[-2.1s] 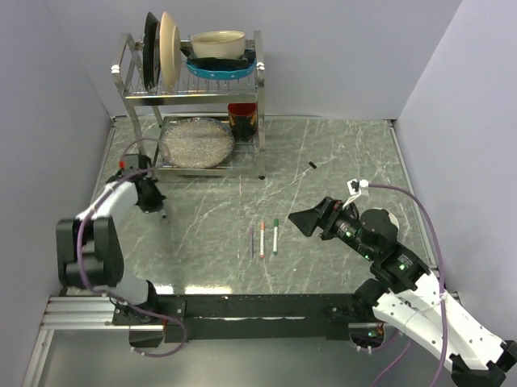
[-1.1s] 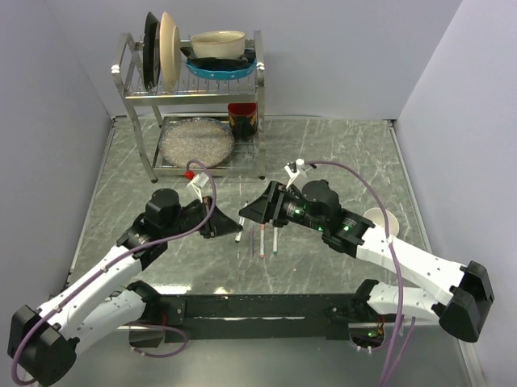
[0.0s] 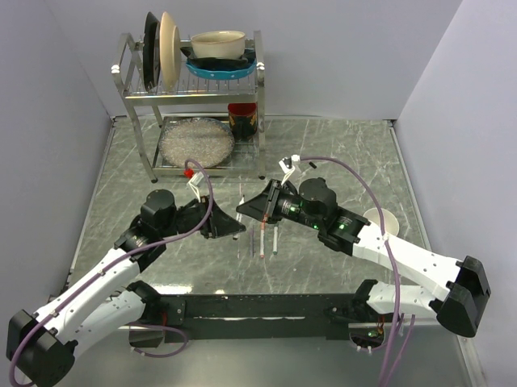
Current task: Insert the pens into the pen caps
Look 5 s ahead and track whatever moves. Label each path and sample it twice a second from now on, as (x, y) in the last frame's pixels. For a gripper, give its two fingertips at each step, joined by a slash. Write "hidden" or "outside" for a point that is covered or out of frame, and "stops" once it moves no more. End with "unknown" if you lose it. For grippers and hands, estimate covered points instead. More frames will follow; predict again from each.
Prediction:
white marker pen: (239, 218) (239, 214) (234, 205) (222, 195) (213, 193) (209, 192) (203, 190) (199, 189) (197, 189) (200, 191) (226, 217)
black pen cap: (313, 165) (313, 165) hidden (313, 165) (313, 165) (312, 167) (311, 182) (304, 225) (299, 237) (297, 238) (293, 232)
robot's left gripper: (241, 227)/(245, 227) (246, 229)/(246, 230) (241, 216)/(243, 216) (227, 202)/(228, 203) (215, 201)/(217, 202) (214, 199)/(216, 200) (209, 196)/(211, 197) (204, 195)/(206, 196) (201, 195)/(203, 196) (203, 196)/(205, 196) (231, 227)/(233, 228)
robot's right gripper: (239, 208)/(239, 208) (236, 211)/(241, 210) (275, 169)/(300, 169) (308, 156)/(332, 156) (308, 154)/(325, 154) (306, 162)/(316, 163) (311, 169)/(312, 169) (305, 220)/(306, 220) (296, 234)/(301, 234) (297, 234)/(298, 233) (296, 230)/(297, 229)

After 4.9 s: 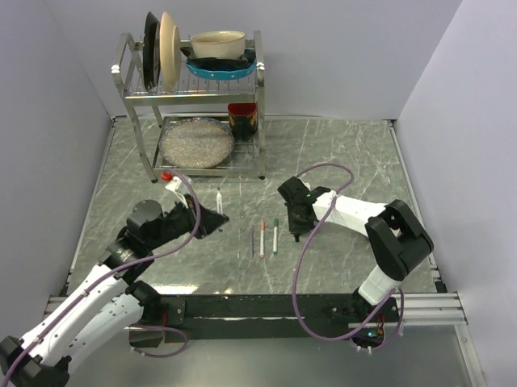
white marker pen: (220, 210) (242, 236) (250, 236) (251, 235) (251, 235) (250, 235) (251, 238) (249, 239) (244, 234) (240, 230) (239, 235)
black pen cap: (296, 238) (284, 216) (264, 204) (258, 207) (255, 208) (254, 209) (254, 216) (252, 219) (247, 213) (242, 209) (242, 215)
robot's left gripper: (226, 216)/(227, 217) (247, 245)/(247, 245) (255, 246)/(256, 246) (257, 244)/(258, 244) (257, 244)/(257, 244) (256, 244)/(257, 244) (256, 244)/(257, 245) (254, 245)/(254, 246) (248, 235)/(248, 236) (247, 238)/(247, 240) (246, 239)/(246, 241)
robot's right gripper: (297, 233)/(298, 233) (286, 211)/(287, 211) (265, 198)/(266, 198) (257, 201)/(257, 202) (255, 202)/(256, 202) (255, 202)/(256, 202) (253, 210)/(254, 210) (254, 219)/(259, 218) (246, 203)/(256, 199) (232, 196)/(243, 192) (231, 203)/(232, 203)

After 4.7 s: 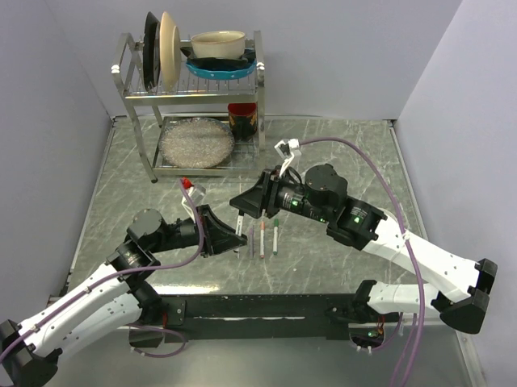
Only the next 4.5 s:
white marker pen: (239, 231) (240, 238) (241, 241) (242, 241) (239, 240) (231, 229) (226, 216) (231, 235) (234, 241) (243, 238)
black pen cap: (242, 210) (242, 219) (244, 223) (249, 223) (241, 221) (231, 210) (224, 197) (230, 218) (233, 226) (239, 226)
robot's left gripper: (246, 239)/(246, 240) (246, 244)/(246, 245) (250, 249)/(250, 250) (246, 245)/(246, 246) (243, 246)/(243, 247) (237, 227)/(237, 228) (231, 213)/(232, 213) (236, 246)/(237, 246) (235, 248)/(238, 247) (221, 220)/(243, 219)
robot's right gripper: (230, 201)/(239, 197) (229, 209)/(229, 209) (236, 218)/(237, 217) (242, 217)/(243, 216) (232, 216)/(233, 216) (219, 221)/(227, 216) (249, 213)/(264, 209) (262, 217)/(282, 215) (265, 220)/(286, 219) (274, 222)/(297, 222)

